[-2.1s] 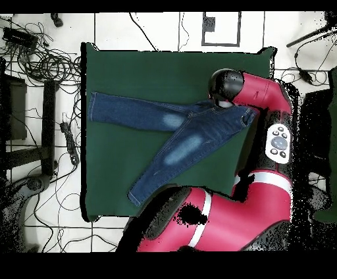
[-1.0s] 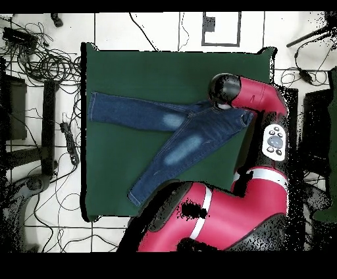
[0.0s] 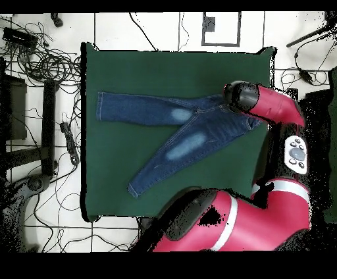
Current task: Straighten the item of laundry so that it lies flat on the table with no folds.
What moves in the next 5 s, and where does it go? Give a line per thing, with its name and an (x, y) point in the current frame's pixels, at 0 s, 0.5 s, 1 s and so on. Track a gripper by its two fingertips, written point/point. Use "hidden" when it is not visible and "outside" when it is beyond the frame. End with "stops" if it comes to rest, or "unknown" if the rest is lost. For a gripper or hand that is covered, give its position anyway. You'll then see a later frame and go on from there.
blue jeans: (186, 122) (191, 120) (193, 119) stops
gripper: (240, 90)/(240, 91) (252, 89)/(252, 89) (251, 88)/(251, 88) (250, 87)/(250, 87) (250, 84)/(251, 84) (251, 82)/(251, 82) (250, 82)/(252, 83) (247, 81)/(258, 82) (249, 80)/(260, 81) (255, 79)/(266, 81) (260, 74)/(272, 76)

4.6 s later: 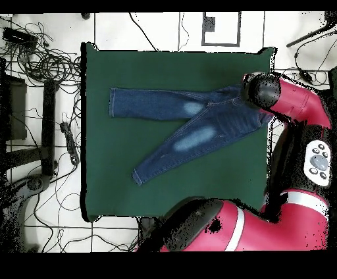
gripper: (256, 79)/(268, 80) (259, 74)/(272, 76) (245, 68)/(258, 70) (225, 60)/(237, 62) (215, 57)/(227, 60) (211, 57)/(222, 62) (205, 57)/(215, 64) (195, 60)/(203, 68) (190, 63)/(197, 72) stops

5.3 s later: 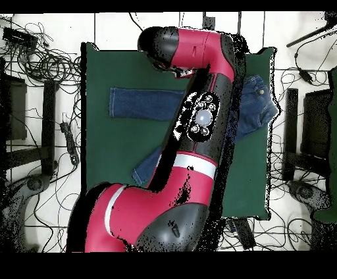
gripper: (189, 61)/(192, 72) (186, 59)/(187, 71) (183, 58)/(182, 70) (173, 54)/(171, 66) (167, 51)/(164, 62) (163, 50)/(160, 62) (153, 54)/(151, 66) (152, 61)/(149, 73) (153, 60)/(150, 71) (154, 64)/(151, 75) (155, 75)/(152, 84)

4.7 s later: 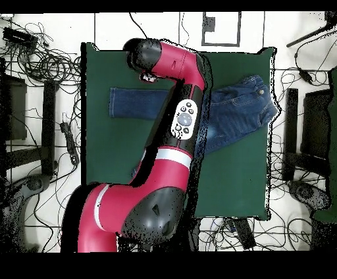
gripper: (154, 66)/(152, 76) (155, 78)/(152, 87) (155, 79)/(152, 88) (153, 84)/(153, 84) (153, 84)/(153, 84) (153, 84)/(153, 84) (150, 83)/(150, 83) (151, 74)/(151, 74) (152, 73)/(152, 73) (154, 69)/(151, 80) (153, 70)/(150, 80)

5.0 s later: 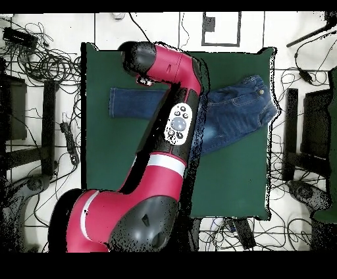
gripper: (153, 70)/(150, 80) (153, 71)/(150, 82) (152, 76)/(150, 86) (152, 81)/(149, 91) (152, 84)/(149, 93) (152, 83)/(149, 93) (152, 83)/(149, 91) (151, 86)/(151, 86) stops

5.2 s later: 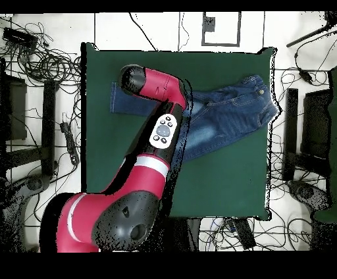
blue jeans: (194, 116) (194, 116) (194, 116) (194, 116) (194, 116) (195, 115) (197, 112) (199, 110) stops
gripper: (151, 84)/(151, 84) (151, 84)/(151, 84) (151, 85)/(151, 85) (151, 85)/(151, 85) (151, 85)/(151, 85) (152, 83)/(152, 83) (157, 70)/(157, 70) (162, 61)/(162, 61) stops

